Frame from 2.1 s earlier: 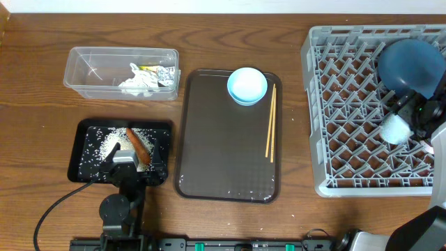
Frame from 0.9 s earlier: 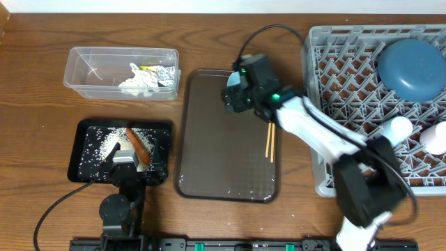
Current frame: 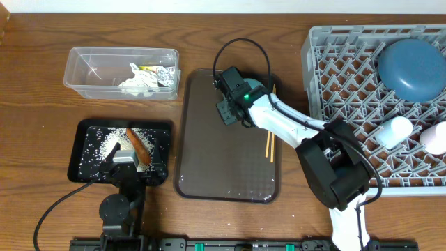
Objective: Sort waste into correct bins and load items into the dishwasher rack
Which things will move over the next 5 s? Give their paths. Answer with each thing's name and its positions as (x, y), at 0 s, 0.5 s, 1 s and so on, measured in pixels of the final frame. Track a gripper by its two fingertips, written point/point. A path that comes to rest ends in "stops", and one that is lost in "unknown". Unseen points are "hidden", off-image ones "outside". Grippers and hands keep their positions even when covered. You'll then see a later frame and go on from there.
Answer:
light blue bowl: (249, 92) (261, 74) (341, 63) (340, 72) (345, 80) (356, 87) (362, 97) hidden (363, 99) stops
robot's right gripper: (230, 108)/(231, 107) (241, 73)/(241, 73) (331, 57)/(331, 57) (331, 69)/(331, 69) (345, 77)/(346, 78) (356, 85)/(358, 91) (377, 80)/(401, 93) (312, 107)/(338, 110) (254, 115)/(277, 117) (248, 123)/(269, 125) (253, 122)/(274, 125)

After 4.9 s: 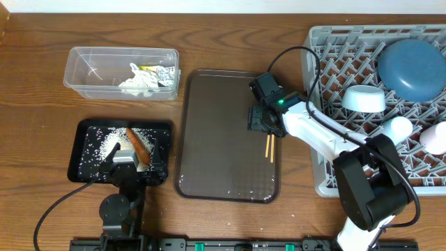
wooden chopstick: (270, 121) (270, 121) (270, 121) (270, 121) (260, 121) (294, 84) (326, 76) (321, 101) stops
robot's right gripper: (253, 122)/(273, 125) (247, 122)/(267, 124) (250, 121)/(270, 123) (251, 123)/(271, 125) (259, 123)/(259, 123) (287, 90)/(287, 90) (336, 80)/(336, 80) (313, 91)/(338, 94) (278, 94)/(303, 94) (255, 114)/(278, 116) (252, 120)/(273, 122)

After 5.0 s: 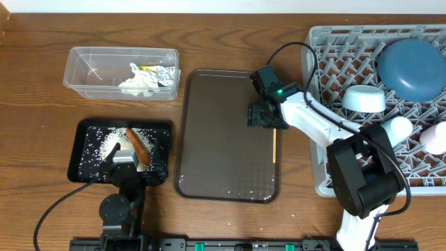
wooden chopstick: (275, 125) (275, 125) (263, 128) (316, 76) (325, 85) (324, 101) stops
robot's right gripper: (252, 120)/(273, 122) (254, 122)/(275, 124) (262, 124)/(262, 124) (311, 71)/(311, 71) (332, 78)/(338, 77) (324, 86)/(348, 88) (337, 128)/(365, 133) (330, 156)/(366, 169) (331, 158)/(367, 171) (314, 139)/(347, 139) (309, 147)/(341, 141)

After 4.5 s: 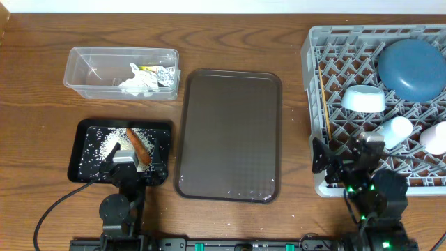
robot's right gripper: (314, 139)/(347, 139) (309, 147)/(341, 141) (320, 145)/(357, 140) stops

